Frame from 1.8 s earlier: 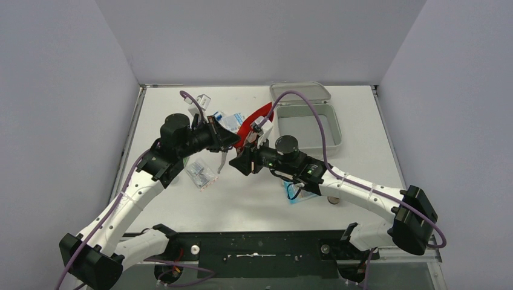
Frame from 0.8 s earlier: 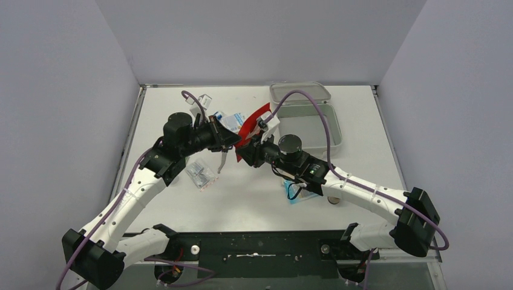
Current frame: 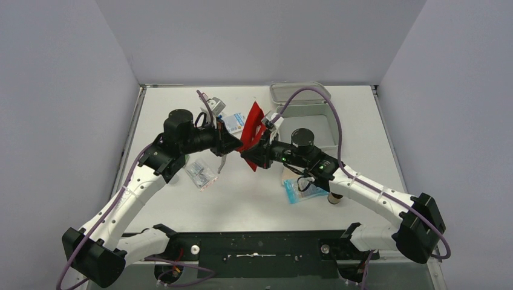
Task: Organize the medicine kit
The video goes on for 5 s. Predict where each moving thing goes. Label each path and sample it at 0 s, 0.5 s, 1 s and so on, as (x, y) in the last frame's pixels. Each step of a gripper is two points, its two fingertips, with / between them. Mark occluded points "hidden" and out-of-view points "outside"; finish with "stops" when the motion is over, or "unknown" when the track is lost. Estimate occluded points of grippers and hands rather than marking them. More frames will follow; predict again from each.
red first aid pouch: (254, 135) (250, 131) (245, 126) (242, 126) (246, 128) (250, 130) (254, 132) (247, 125) (242, 123) stops
left gripper: (244, 143)/(242, 146) (240, 138)/(239, 142) (237, 134)/(235, 138) (235, 134)/(234, 138) (236, 137)/(235, 140) (236, 138)/(235, 142) (236, 140)/(235, 144) (234, 134)/(233, 138) stops
right gripper: (240, 155)/(244, 151) (238, 158)/(243, 152) (234, 159)/(241, 153) (231, 153)/(237, 148) (238, 150)/(241, 145) (239, 149)/(243, 145) (240, 149)/(244, 145) (236, 153)/(243, 147) (229, 153)/(237, 146) stops

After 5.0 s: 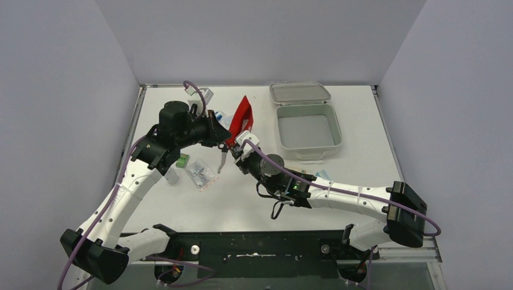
red first aid pouch: (240, 123) (243, 125) (246, 129) (248, 132) (245, 131) (243, 123) (243, 124) (246, 127) (251, 129) (256, 131) (257, 129)
right gripper: (231, 151)/(236, 146) (231, 150)/(236, 145) (235, 148)/(239, 144) (242, 143)/(245, 140) (240, 145)/(244, 141) (230, 149)/(238, 142) (228, 148)/(236, 143) (228, 151)/(234, 146) (230, 152)/(236, 147) stops

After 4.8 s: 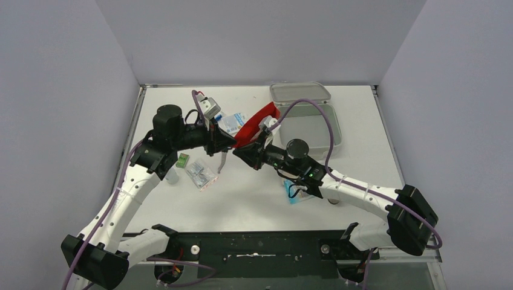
red first aid pouch: (256, 129) (257, 128) (254, 127) (256, 141) (257, 154) (251, 166) (250, 168) (254, 165) (256, 153) (254, 150) (252, 148)
left gripper: (237, 140)/(236, 144) (238, 140)/(236, 143) (237, 139)/(235, 143) (239, 146)/(238, 150) (241, 153)/(240, 156) (241, 161)/(239, 164) (239, 157)/(238, 165) (235, 142)/(237, 160) (230, 135)/(233, 154) stops
right gripper: (232, 152)/(238, 147) (233, 153)/(239, 147) (236, 154)/(241, 148) (240, 148)/(255, 149) (242, 147)/(263, 151) (243, 160)/(259, 160) (245, 162)/(258, 161) (249, 157)/(258, 157) (255, 144)/(260, 147) (253, 140)/(258, 143) (252, 138)/(257, 142)

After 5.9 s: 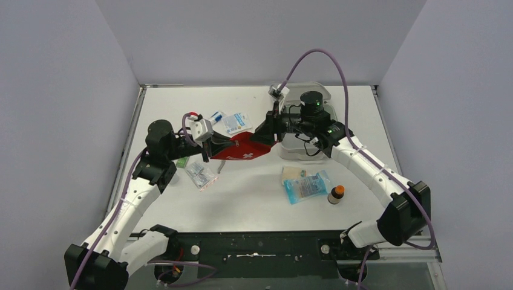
red first aid pouch: (244, 147) (240, 133) (242, 127) (243, 126) (243, 126) (244, 129) (246, 133) (245, 132) (245, 131) (249, 131) (253, 134)
left gripper: (236, 142)/(234, 144) (235, 129)/(234, 132) (239, 125)/(238, 129) (240, 124)/(239, 128) (239, 125)/(238, 128) (239, 127)/(238, 131) (240, 130)/(239, 133) (237, 129)/(236, 132) stops
right gripper: (251, 138)/(256, 142) (251, 128)/(246, 140) (241, 129)/(233, 141) (238, 128)/(232, 135) (238, 128)/(232, 134) (237, 130)/(232, 134) (239, 132)/(235, 136) (248, 131)/(245, 134) (260, 126)/(259, 129) (274, 118)/(273, 121) (286, 120)/(283, 128)

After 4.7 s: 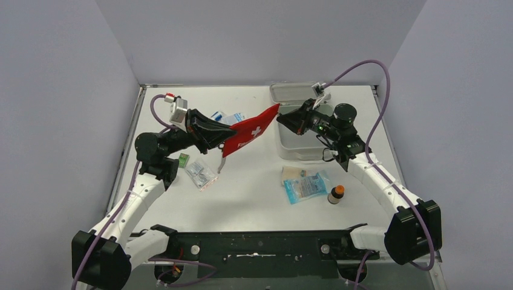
red first aid pouch: (250, 131) (253, 132) (252, 127) (252, 124) (253, 124) (260, 125) (274, 124) (288, 124) (299, 124) (300, 125) (301, 128)
left gripper: (236, 129)/(236, 133) (233, 127)/(233, 130) (229, 121)/(229, 124) (227, 118)/(226, 121) (227, 117)/(227, 122) (226, 116)/(230, 126) (220, 122)/(224, 134) (214, 129)/(218, 143) (209, 134)/(213, 149) stops
right gripper: (277, 116)/(277, 119) (287, 119)/(283, 128) (289, 118)/(284, 129) (287, 116)/(282, 131) (279, 120)/(269, 136) (276, 124)/(272, 128) (286, 120)/(283, 125) (297, 117)/(295, 122) (306, 113)/(304, 119) (307, 107)/(303, 118) (310, 101)/(307, 117)

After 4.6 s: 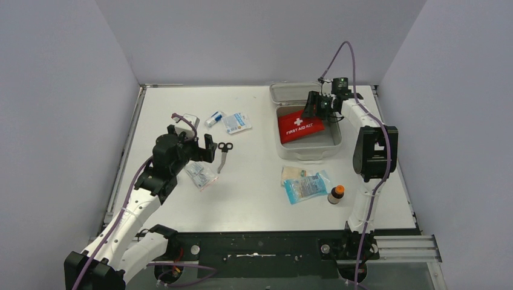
white bottle with green label: hidden hidden hidden hidden hidden (172, 175) (172, 175) (171, 174) (171, 171) (176, 163) (206, 130)
left gripper: (209, 134)/(213, 149) (209, 135)/(213, 149) (209, 136)/(213, 150) (208, 134)/(210, 150) (201, 130)/(203, 148) (183, 131)/(188, 150) (173, 141)/(179, 158) (168, 153)/(175, 163) (166, 157)/(174, 161) (171, 154)/(177, 154) (200, 124)/(197, 132)
right gripper: (308, 105)/(303, 118) (311, 100)/(308, 117) (303, 104)/(304, 122) (299, 108)/(299, 128) (299, 110)/(298, 130) (303, 115)/(299, 138) (304, 117)/(300, 141) (302, 118)/(297, 142) (299, 120)/(293, 144) (290, 125)/(287, 146) (258, 138)/(274, 149)

